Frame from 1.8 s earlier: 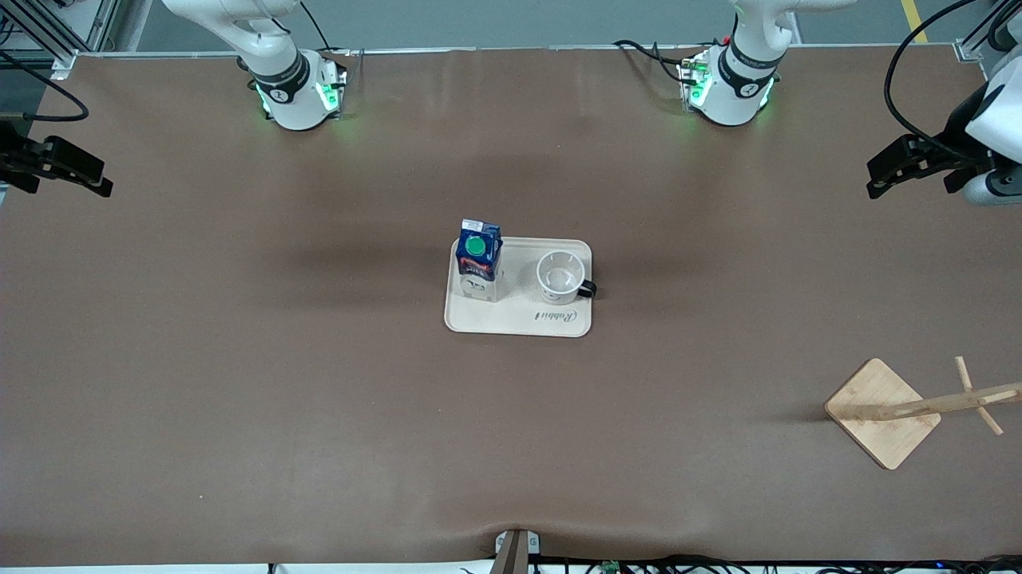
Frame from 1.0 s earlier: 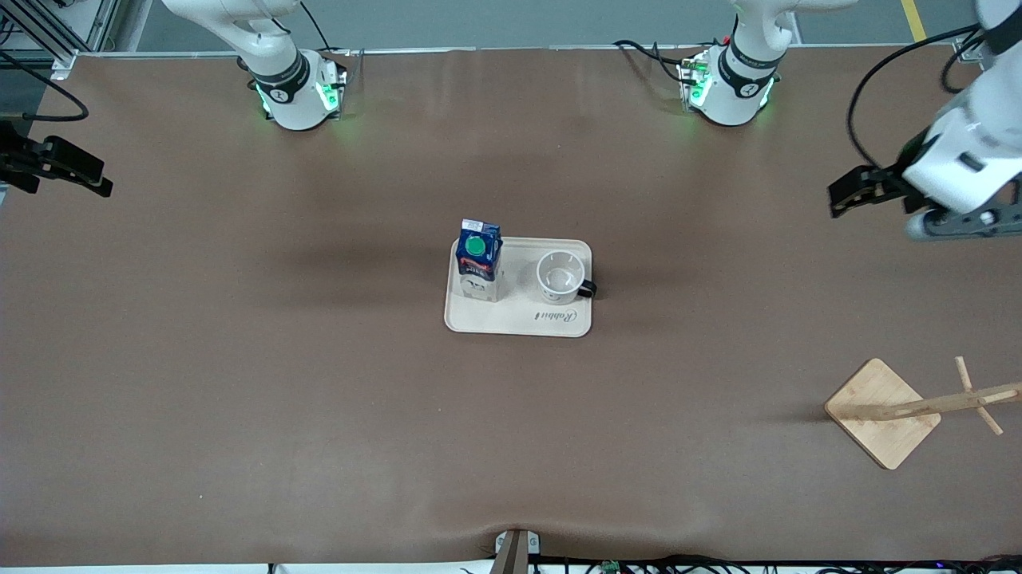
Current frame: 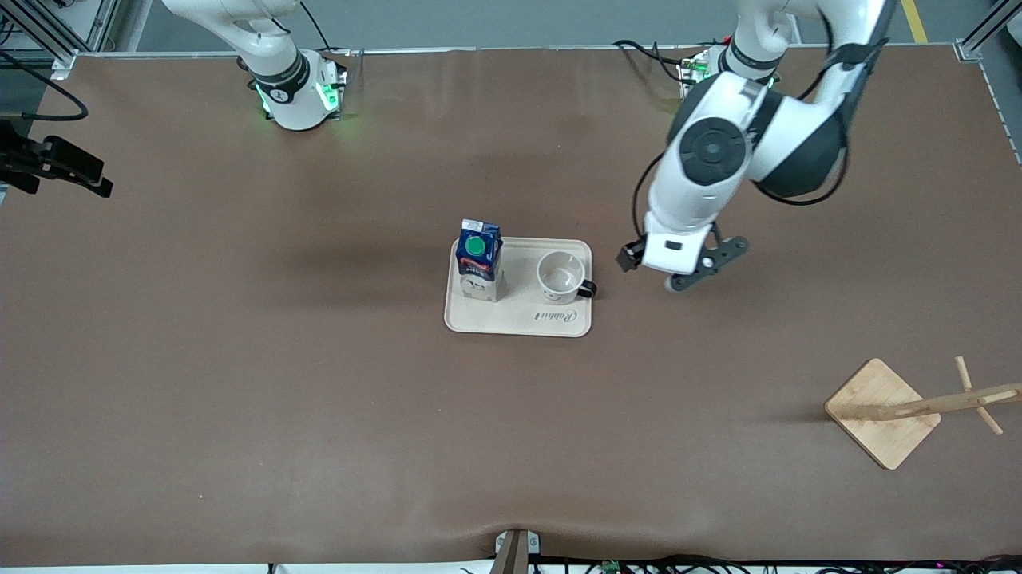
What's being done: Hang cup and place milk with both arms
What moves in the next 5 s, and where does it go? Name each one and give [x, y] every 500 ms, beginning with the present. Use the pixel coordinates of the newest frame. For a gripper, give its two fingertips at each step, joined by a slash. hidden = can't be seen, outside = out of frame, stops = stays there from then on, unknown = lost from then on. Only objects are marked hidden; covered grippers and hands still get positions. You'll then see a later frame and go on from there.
white smiley mug: [562, 276] [562, 276] [560, 276] [558, 279] [549, 283] [546, 284] [618, 296] [753, 314] [854, 325] [900, 331] [931, 341]
robot's left gripper: [632, 263]/[674, 236] [582, 270]/[612, 239] [564, 275]/[585, 247] [557, 274]/[571, 254] [558, 267]/[562, 261] [556, 264]/[558, 261] [633, 279]/[635, 277] [775, 301]/[778, 300] [882, 314]/[886, 313] [945, 319]/[948, 317] [963, 332]/[967, 331]
robot's right gripper: [40, 188]/[108, 191] [42, 188]/[110, 191] [58, 201]/[124, 203] [77, 216]/[140, 218] [148, 251]/[205, 248] [217, 240]/[269, 242] [331, 227]/[384, 234] [411, 240]/[462, 243] [443, 245]/[491, 247] [456, 241]/[503, 244] [466, 245]/[504, 248]

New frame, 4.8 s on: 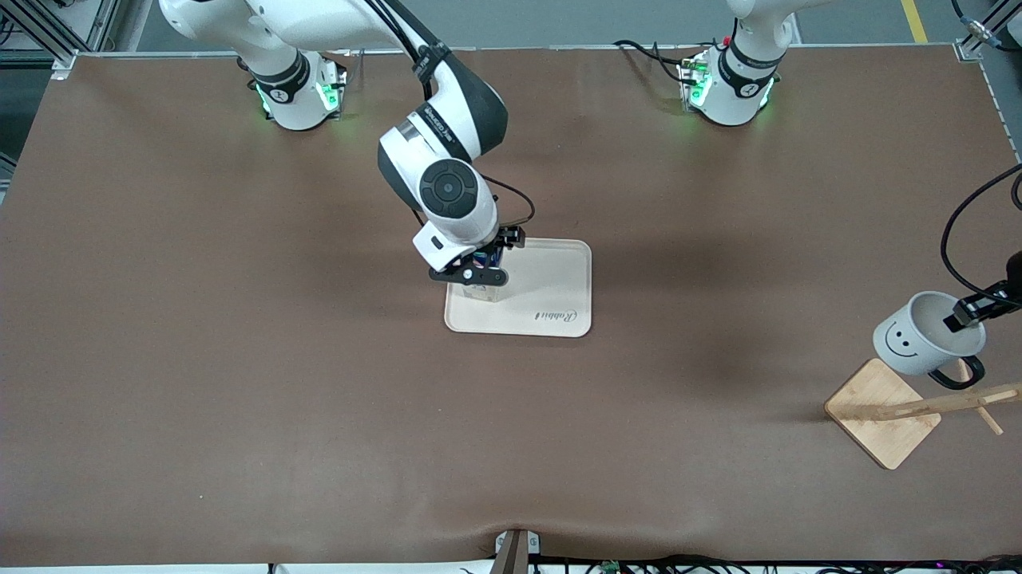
white smiley mug: [926, 335] [940, 351] [951, 362] [953, 363] [951, 376] [955, 396] [955, 391] [963, 413] [958, 405] [955, 389] [955, 389]
blue and white milk carton: [481, 262] [462, 263] [387, 273] [261, 284] [206, 281] [205, 278] [202, 276] [205, 272] stops
robot's left gripper: [954, 325]/[957, 324] [967, 343]/[970, 342] [977, 352]/[981, 351] [977, 353]/[981, 351] [956, 342]/[975, 334] [914, 301]/[968, 288] [888, 254]/[956, 246] [890, 239]/[961, 232] [851, 205]/[923, 201] [850, 181]/[921, 176] [846, 179]/[914, 175]
robot's right gripper: [462, 241]/[508, 245] [465, 246]/[500, 250] [372, 252]/[407, 262] [212, 266]/[245, 273] [155, 270]/[182, 273] [173, 265]/[199, 267] [168, 263]/[195, 265] [171, 261]/[199, 262] stops

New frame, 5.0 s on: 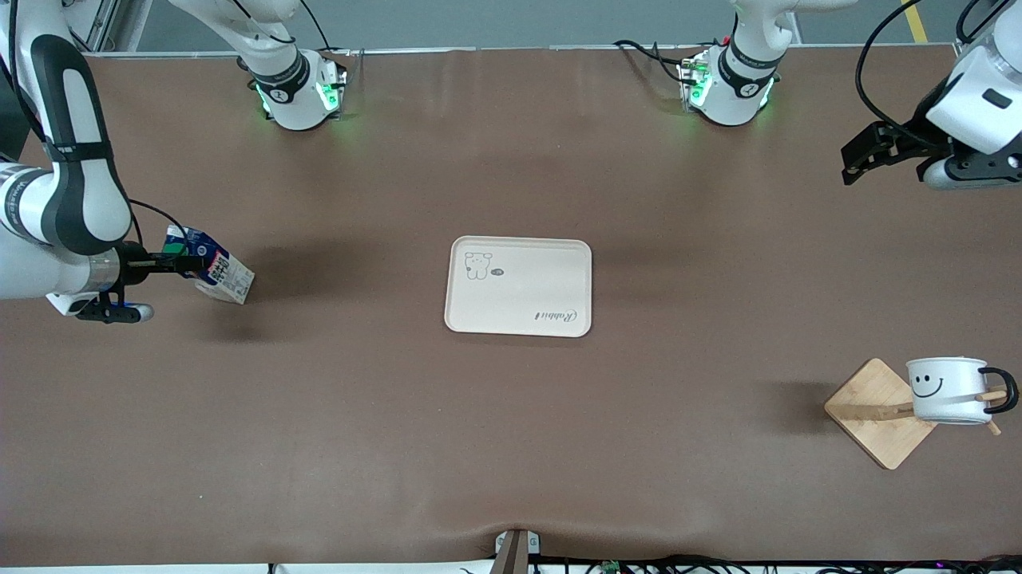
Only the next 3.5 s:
robot's right gripper: [166, 260]/[205, 261] [166, 260]/[205, 261] [163, 262]/[202, 263] [103, 285]/[149, 286] [23, 274]/[84, 270] [19, 183]/[82, 177] [30, 161]/[98, 156] [13, 166]/[84, 161]

